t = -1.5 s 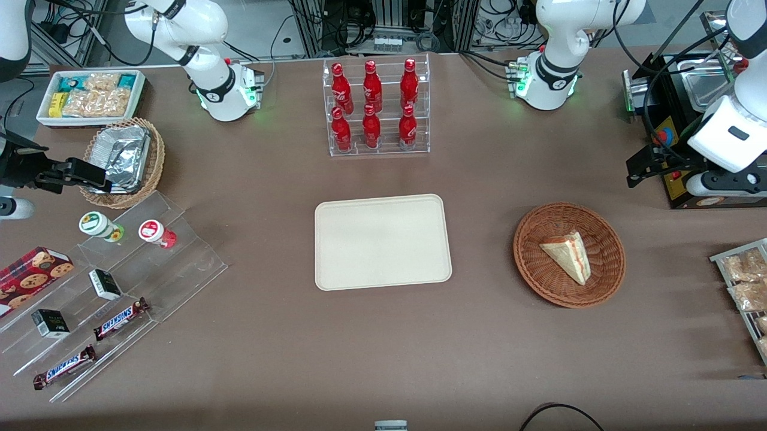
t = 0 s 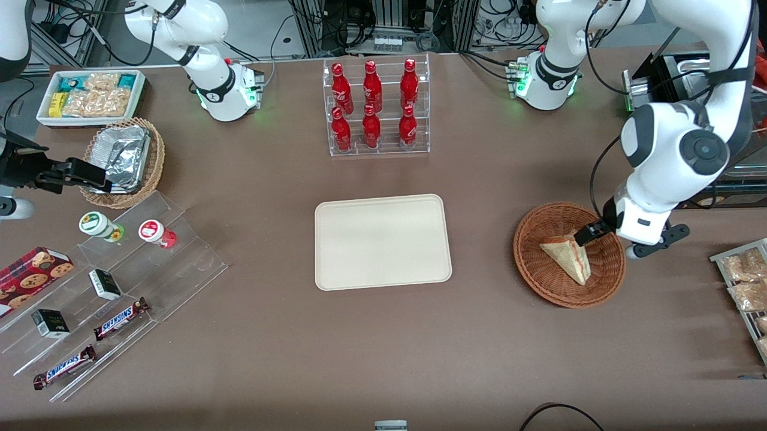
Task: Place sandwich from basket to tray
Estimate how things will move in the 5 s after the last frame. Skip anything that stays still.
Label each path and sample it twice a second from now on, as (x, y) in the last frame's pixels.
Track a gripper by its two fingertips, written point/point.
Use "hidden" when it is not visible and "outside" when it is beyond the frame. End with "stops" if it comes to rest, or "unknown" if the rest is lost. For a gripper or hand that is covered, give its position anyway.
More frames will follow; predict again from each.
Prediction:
triangular sandwich: (569, 256) (569, 256) (569, 256) (569, 256) (567, 258) (554, 251) (498, 245) (435, 240) (390, 236) (384, 234) (382, 233)
gripper: (580, 243)/(610, 228) (570, 248)/(596, 232) (563, 253)/(589, 237) (559, 254)/(581, 240) (565, 254)/(574, 249) (557, 240)/(563, 238) (481, 220)/(488, 219) (418, 219)/(424, 219) (387, 223)/(393, 223) (381, 223)/(386, 224) (376, 224)/(389, 224)

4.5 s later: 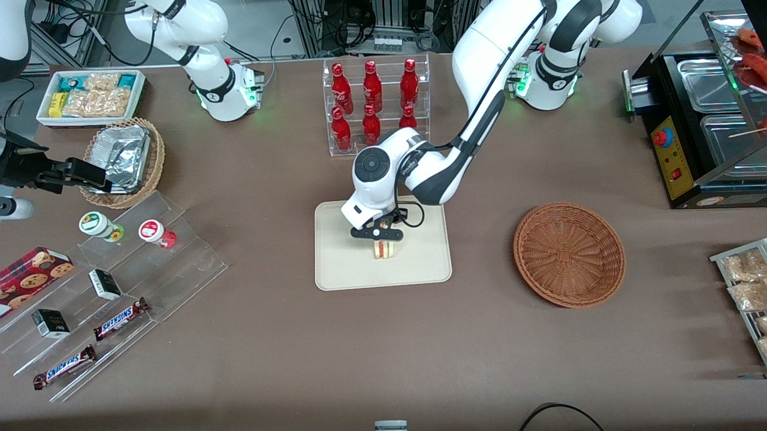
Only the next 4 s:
gripper: (381, 224)/(386, 224) (375, 224)/(390, 224) (374, 225)/(410, 223) (434, 215)/(475, 206) (518, 207)/(564, 202) (594, 186)/(642, 186) (623, 180)/(671, 182) (636, 174)/(685, 175) (645, 163)/(694, 164)

